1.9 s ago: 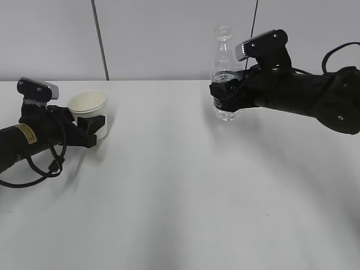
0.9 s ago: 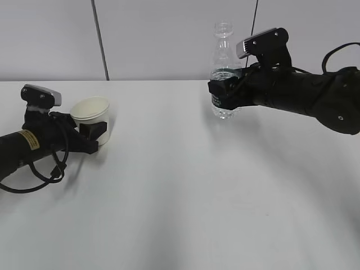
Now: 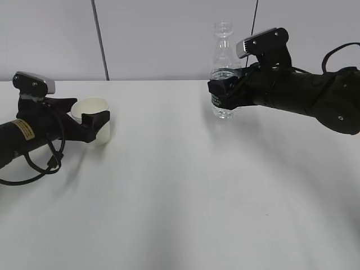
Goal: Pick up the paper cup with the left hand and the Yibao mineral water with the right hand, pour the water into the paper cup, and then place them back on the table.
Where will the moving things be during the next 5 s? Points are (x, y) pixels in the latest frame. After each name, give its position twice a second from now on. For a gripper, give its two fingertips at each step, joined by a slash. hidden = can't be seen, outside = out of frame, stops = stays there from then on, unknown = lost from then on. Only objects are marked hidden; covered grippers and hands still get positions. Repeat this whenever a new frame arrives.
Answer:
clear water bottle with green label: (226, 74) (220, 79) (225, 87) (228, 96) (226, 102) (225, 105) (225, 106) stops
robot's left gripper: (83, 105)/(105, 114) (82, 96)/(103, 105) stops
robot's right gripper: (215, 85)/(233, 76) (210, 94)/(227, 86) (213, 96)/(231, 90) (216, 109)/(233, 102) (216, 108)/(232, 102) (215, 113)/(231, 107) (215, 113)/(231, 107) (212, 113)/(233, 104) (211, 109)/(233, 101) (211, 95)/(233, 87) (213, 77)/(236, 68)

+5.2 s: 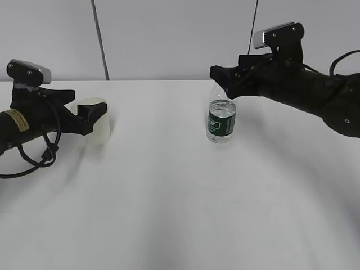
robot's left gripper: (81, 97)/(102, 106) (78, 88)/(100, 97) (64, 85)/(87, 93) (37, 87)/(63, 92) outside/(15, 134) outside/(18, 177) outside/(6, 197) outside outside outside outside
robot's right gripper: (216, 72)/(240, 63) (225, 57)/(249, 47) (242, 60)/(268, 49) (261, 59)/(290, 48) (302, 89)/(335, 82) (323, 116)/(359, 110) (329, 138)/outside (349, 140)/outside outside outside outside

